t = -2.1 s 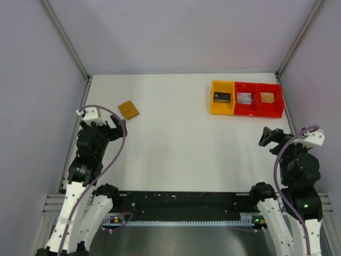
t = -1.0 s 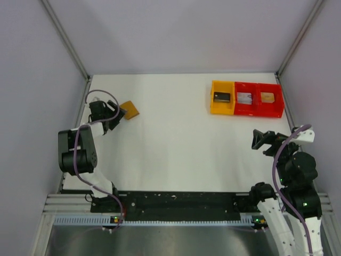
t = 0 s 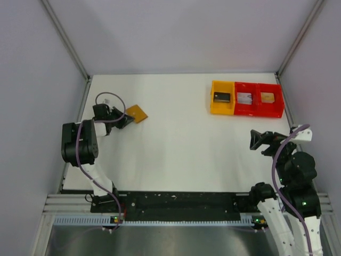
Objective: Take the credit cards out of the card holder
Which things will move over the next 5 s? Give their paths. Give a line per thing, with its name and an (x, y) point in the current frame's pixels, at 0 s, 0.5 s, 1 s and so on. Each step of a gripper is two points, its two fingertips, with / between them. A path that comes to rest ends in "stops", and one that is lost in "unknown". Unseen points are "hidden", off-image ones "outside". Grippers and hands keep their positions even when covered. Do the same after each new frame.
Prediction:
mustard yellow card holder: (136, 114) (162, 140) (182, 161) (185, 164) (185, 164) (186, 164) stops
robot's left gripper: (134, 118)/(134, 118) (165, 144)/(165, 144) (177, 165)/(177, 165) (170, 164)/(177, 163) (173, 164)/(177, 164) (177, 164)/(178, 164) (178, 164)/(179, 164) (172, 161)/(180, 161) (177, 160)/(185, 161) (179, 162)/(187, 163) (180, 161)/(189, 162)
robot's right gripper: (253, 129)/(274, 132) (222, 138)/(235, 141) (201, 154)/(211, 159) (195, 159)/(205, 165) (189, 158)/(198, 162) (186, 159)/(194, 163) (191, 164)/(192, 164) stops

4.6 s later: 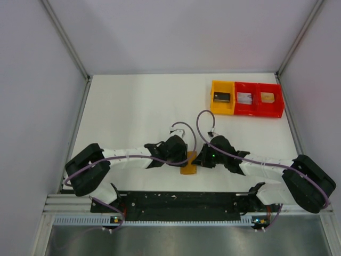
robot's left gripper: (179, 161)/(187, 163) (181, 161)/(189, 162) (181, 160)/(187, 161) (185, 159)/(185, 159) (169, 159)/(169, 159) (171, 154)/(186, 157) (176, 158)/(186, 160) (176, 157)/(180, 158) (179, 158)/(180, 158) (172, 156)/(172, 156) (171, 161)/(171, 161)
robot's right gripper: (193, 163)/(194, 163) (194, 163)/(194, 163) (194, 163)/(195, 163) (195, 162)/(195, 162) (196, 162)/(196, 162) (196, 162)/(196, 162) (196, 162)/(196, 162) (196, 162)/(196, 162) (195, 162)/(196, 162) (191, 154)/(198, 154) (184, 155)/(200, 149)

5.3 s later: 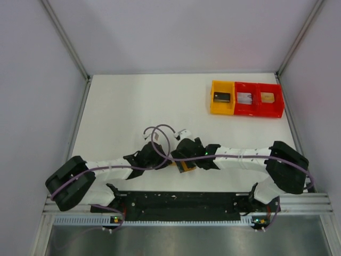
mustard yellow card holder: (184, 161) (183, 161) (183, 159) (185, 153) (185, 154) (185, 155) (185, 156) (183, 157) stops
robot's left gripper: (171, 162)/(171, 162) (171, 162)/(171, 162) (170, 161)/(170, 161) (170, 162)/(170, 162) (169, 162)/(169, 162) (169, 159)/(169, 159) (168, 159)/(168, 159) (161, 162)/(165, 161) (162, 148)/(172, 146) (167, 155)/(176, 153) (169, 156)/(177, 153)
robot's right gripper: (180, 165)/(195, 156) (178, 165)/(194, 155) (183, 159)/(199, 150) (196, 145)/(211, 140) (197, 150)/(212, 144) (184, 153)/(200, 145) (197, 155)/(200, 153) (196, 156)/(196, 156) (193, 158)/(193, 158) stops

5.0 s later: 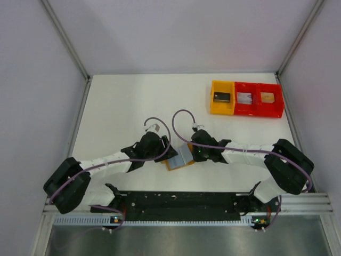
robot's left gripper: (169, 156)/(177, 153) (169, 156)/(177, 154) (171, 156)/(179, 153) (174, 154)/(180, 152) (176, 153)/(179, 152) (179, 151)/(182, 149) (181, 150)/(185, 149) (180, 150)/(186, 148) (179, 150)/(185, 148) (179, 153)/(183, 151) (179, 154)/(183, 153)
robot's right gripper: (192, 158)/(193, 158) (192, 158)/(193, 158) (192, 158)/(193, 158) (193, 158)/(198, 157) (193, 151)/(199, 150) (187, 154)/(190, 153) (187, 157)/(190, 156) (189, 156)/(193, 155) (195, 152)/(198, 151) (190, 150)/(191, 149) (191, 153)/(191, 153)

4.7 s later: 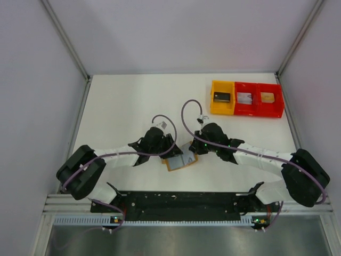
robot's right gripper: (190, 148)/(190, 148) (192, 158)/(192, 158) (193, 157)/(193, 157) (194, 153)/(194, 153) (193, 154)/(194, 154) (193, 154)/(193, 154) (193, 154)/(193, 154) (193, 154)/(193, 154) (187, 148)/(188, 148) (190, 150)/(190, 150) (190, 150)/(191, 150)

